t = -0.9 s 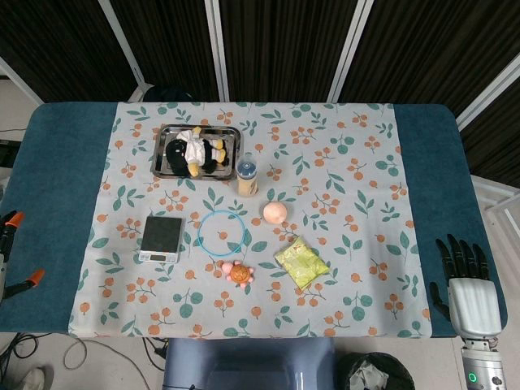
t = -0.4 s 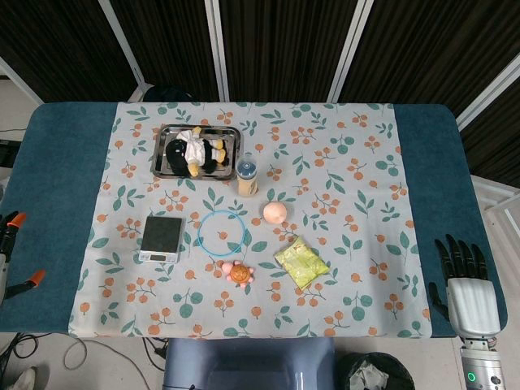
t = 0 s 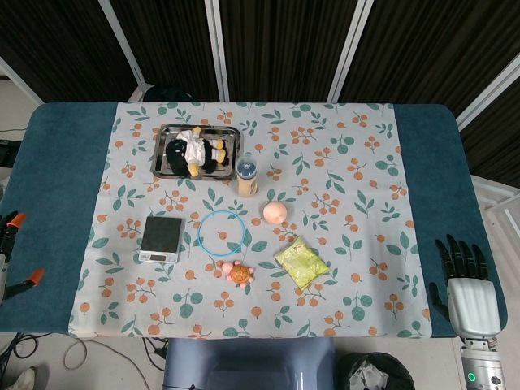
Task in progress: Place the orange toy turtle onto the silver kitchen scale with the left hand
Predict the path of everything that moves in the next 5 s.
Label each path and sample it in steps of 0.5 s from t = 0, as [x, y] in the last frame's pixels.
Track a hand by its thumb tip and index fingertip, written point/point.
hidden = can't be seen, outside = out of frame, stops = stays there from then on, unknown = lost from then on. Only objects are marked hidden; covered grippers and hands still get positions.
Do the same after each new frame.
left robot hand: [42, 269]/[24, 214] [66, 272]/[70, 229] [89, 278]/[104, 243] [108, 280]/[125, 251] [117, 282]/[136, 253] [123, 283]/[141, 255] [123, 284]/[142, 255] [124, 284]/[143, 254] [123, 282]/[143, 253] [125, 283]/[142, 243] [165, 275]/[193, 230]
right robot hand: [431, 283]/[437, 240] [435, 282]/[441, 239] [436, 282]/[443, 239] [438, 281]/[445, 238] [440, 281]/[447, 238] stops

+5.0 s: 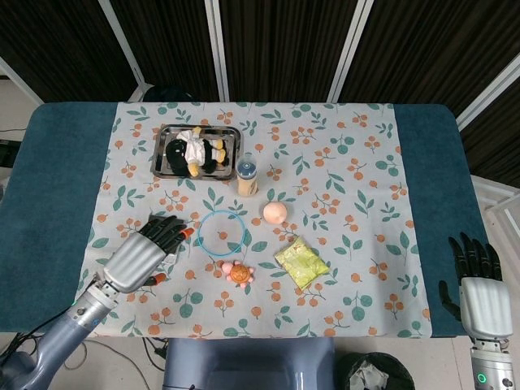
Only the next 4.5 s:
orange toy turtle: [238, 273] [238, 273] [238, 273] [238, 273] [240, 271] [217, 249] [164, 234] [147, 227] [154, 232] [156, 235]
left robot hand: [165, 275]/[193, 230] [212, 276]/[246, 238] [222, 281]/[256, 247] [230, 283]/[260, 258] [233, 280]/[256, 262] [210, 260]/[232, 238] [156, 246]/[175, 219] [141, 239]/[157, 212] [146, 244]/[164, 215] [145, 242]/[165, 207]

